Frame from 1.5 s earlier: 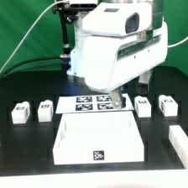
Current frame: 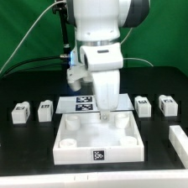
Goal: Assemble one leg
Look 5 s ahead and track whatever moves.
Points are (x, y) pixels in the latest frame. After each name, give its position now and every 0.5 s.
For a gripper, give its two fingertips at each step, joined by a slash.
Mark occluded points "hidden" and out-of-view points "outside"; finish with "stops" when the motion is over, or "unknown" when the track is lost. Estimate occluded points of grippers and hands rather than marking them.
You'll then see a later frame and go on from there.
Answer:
white square tabletop: (99, 138) (101, 139) (102, 140) (104, 140) (110, 143) (133, 150) (139, 152) stops
gripper: (103, 121)/(99, 109) (102, 128)/(98, 115) (100, 122)/(100, 120) (100, 122)/(100, 120) (106, 124)/(106, 123) (125, 131)/(125, 129) (132, 133)/(132, 132) (133, 136)/(130, 129) (134, 140)/(129, 126) (131, 134)/(127, 121) (142, 105)/(151, 95)

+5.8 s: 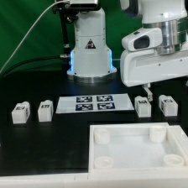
white table leg with tags: (168, 106) (168, 106) (168, 106) (168, 106) (171, 105) (173, 105) (172, 96) (173, 77) (178, 69) (166, 86) (165, 88)
gripper: (156, 100)/(185, 94) (165, 95)/outside (162, 98)/outside (160, 106)/(186, 103) (163, 106)/(186, 104) (169, 105)/(180, 104) (168, 101)/(179, 100) (166, 73)/(180, 71) (171, 66)/(186, 63) (156, 79)/(171, 76) (158, 83)/(174, 81)

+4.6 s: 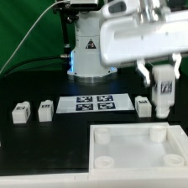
white table leg with tags: (163, 90) (166, 88) (171, 92) (178, 106) (178, 115) (177, 125) (176, 134) (176, 140) (176, 143) stops
gripper: (155, 82)/(170, 80) (158, 83)/(174, 81) (159, 78)/(177, 76) (168, 96)/(186, 93) (169, 102)/(186, 99) (167, 117)/(185, 114) (166, 127)/(184, 124) (164, 129)/(183, 126) (154, 131)/outside (154, 131)/outside (157, 131)/outside

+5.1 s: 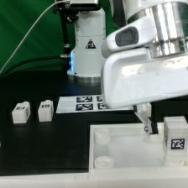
white table leg with tags: (176, 143) (176, 143) (175, 142) (175, 142) (172, 142) (173, 142) (173, 142) (173, 142) (173, 141) (174, 141) (175, 142)
gripper: (156, 134)/outside (157, 132)/outside (155, 143)/outside (165, 140)/(184, 136) (160, 138)/(179, 140) (161, 133)/(169, 142) (160, 129)/(173, 145) (153, 132)/outside (157, 136)/outside (164, 135)/(181, 139) (169, 133)/(170, 142)

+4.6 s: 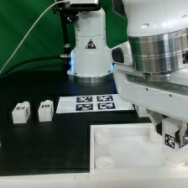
gripper: (165, 134)/(179, 140) (168, 133)/(170, 142) (160, 130)/(186, 143) (157, 136)/outside (168, 134)/outside (171, 133)/(182, 139) (176, 133)/(183, 139) (161, 133)/outside (155, 138)/outside (165, 135)/(185, 136) (171, 132)/(180, 139)

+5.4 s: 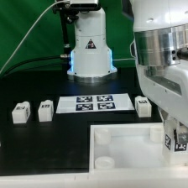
gripper: (172, 132)/(181, 139) (158, 130)/outside (156, 137)/outside (166, 134)/(186, 134) (171, 132)/(183, 139) (180, 131)/(183, 140) (160, 134)/outside (159, 134)/outside (168, 133)/outside (166, 131)/(178, 139) (173, 129)/(170, 138)

